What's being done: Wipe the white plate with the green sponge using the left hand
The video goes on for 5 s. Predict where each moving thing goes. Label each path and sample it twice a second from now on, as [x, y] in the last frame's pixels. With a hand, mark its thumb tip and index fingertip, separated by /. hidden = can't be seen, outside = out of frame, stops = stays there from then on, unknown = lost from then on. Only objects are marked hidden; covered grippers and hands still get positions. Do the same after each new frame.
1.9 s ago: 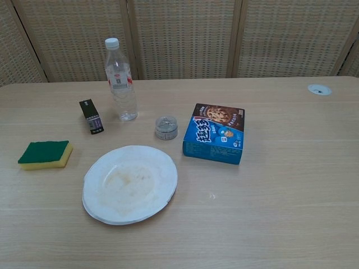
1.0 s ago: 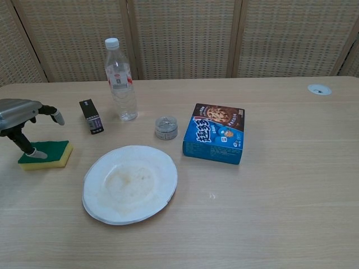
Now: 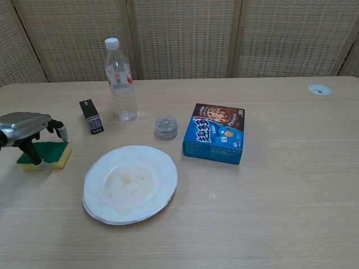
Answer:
green and yellow sponge: [45, 156] [44, 155] [71, 147] [112, 152] [129, 168] [130, 175] [127, 164] [133, 157] [135, 171] [139, 162] [143, 169]
white plate: [130, 185] [130, 185] [130, 185] [130, 185] [130, 185] [128, 186] [123, 186] [122, 186] [121, 187] stops
five-fingered robot hand: [51, 168]/[66, 141] [56, 164]/[66, 141] [82, 153]/[90, 127] [119, 156]/[129, 129] [137, 172]/[145, 147] [139, 180]/[145, 155] [137, 169]/[143, 143] [143, 161]/[148, 136] [146, 177]/[151, 152] [150, 168]/[154, 141] [155, 175]/[160, 149]

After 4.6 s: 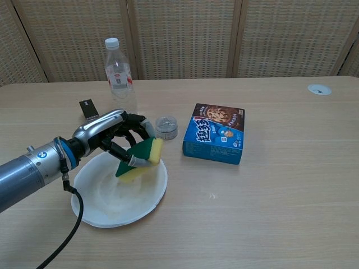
green and yellow sponge: [140, 159] [143, 171] [143, 164] [131, 172] [126, 170] [123, 162] [117, 172] [125, 164] [134, 164] [138, 170] [96, 139]
five-fingered robot hand: [151, 164]/[155, 138] [156, 177]/[161, 152] [155, 170]/[160, 144] [144, 178]/[149, 153] [138, 176]/[144, 151] [134, 167]/[139, 142] [131, 177]/[135, 153] [138, 169]/[143, 144] [147, 170]/[152, 145] [152, 177]/[157, 152] [107, 148]/[117, 124]

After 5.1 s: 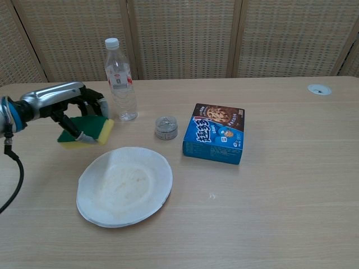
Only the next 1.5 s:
green and yellow sponge: [86, 132] [34, 148] [39, 157] [39, 157]
five-fingered robot hand: [96, 142]/[108, 118] [48, 157]/[58, 136] [48, 165]/[68, 117] outside

